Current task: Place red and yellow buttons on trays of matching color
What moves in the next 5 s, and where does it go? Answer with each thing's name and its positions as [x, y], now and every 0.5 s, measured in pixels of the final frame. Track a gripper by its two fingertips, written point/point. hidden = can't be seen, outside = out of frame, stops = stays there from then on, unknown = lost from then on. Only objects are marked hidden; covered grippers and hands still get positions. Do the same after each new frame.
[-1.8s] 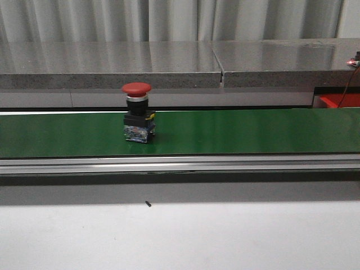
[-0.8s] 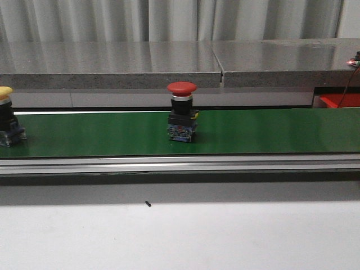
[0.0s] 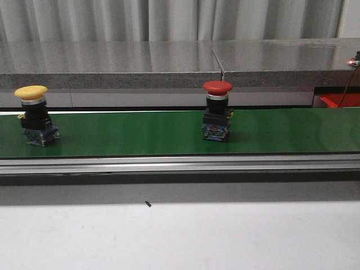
red push button: [218, 111] [240, 111] [262, 110] [286, 64] hidden hidden hidden hidden hidden hidden hidden
yellow push button: [37, 116] [58, 115] [80, 115] [102, 115] [123, 114] [146, 114] [167, 114] [190, 113] [213, 113] [235, 112] [257, 112]
robot's right gripper: outside [259, 46]/[289, 51] [248, 96]/[270, 97] [280, 48]/[296, 50] outside outside outside outside outside outside [309, 34]/[348, 40]

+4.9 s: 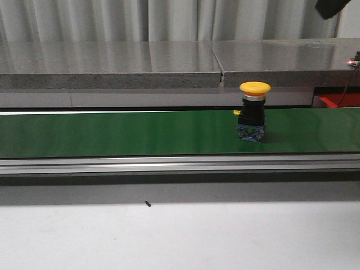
yellow push button: [253, 112] [274, 112] [294, 111] hidden hidden hidden hidden hidden hidden hidden hidden
robot's right gripper: [329, 11]/outside [290, 74]/[330, 80] [277, 90]/[313, 94] [326, 71]/[353, 73] outside outside outside outside outside outside outside

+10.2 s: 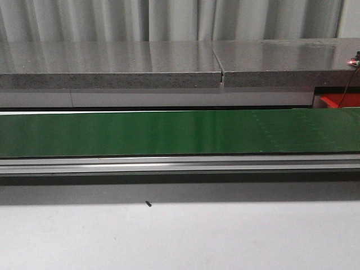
yellow push button: hidden hidden hidden hidden hidden hidden [1, 111] [14, 110] [34, 109] [53, 109] [75, 109]

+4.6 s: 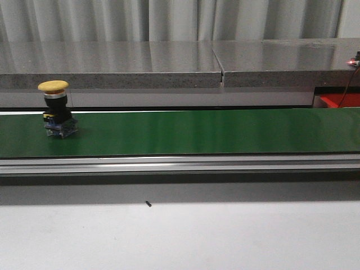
yellow push button: [57, 109] [80, 109] [102, 109] [123, 108] [145, 108] [167, 108] [188, 107] [209, 107] [231, 106] [252, 106] [274, 105]
red push button: hidden hidden hidden hidden hidden hidden [3, 125] [10, 113] [31, 112] [52, 112] [75, 111]
robot's right gripper: outside outside outside outside outside outside outside outside outside [321, 11]/outside [270, 67]/[313, 69]

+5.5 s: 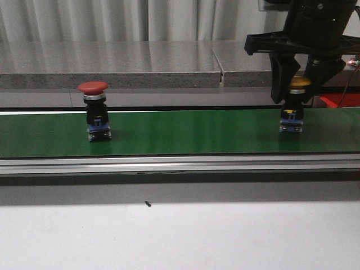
yellow push button: [294, 105] [355, 52] hidden hidden hidden hidden hidden hidden hidden hidden hidden
red push button: [96, 111] [118, 111] [139, 110] [160, 110] [181, 110] [202, 109] [223, 109] [246, 109] [267, 108] [301, 81] [326, 54]
robot's right gripper: [279, 96]/[302, 97] [349, 39]/outside outside outside outside outside outside [293, 41]/[328, 44] [257, 69]/[291, 75] [264, 94]/[284, 97] outside

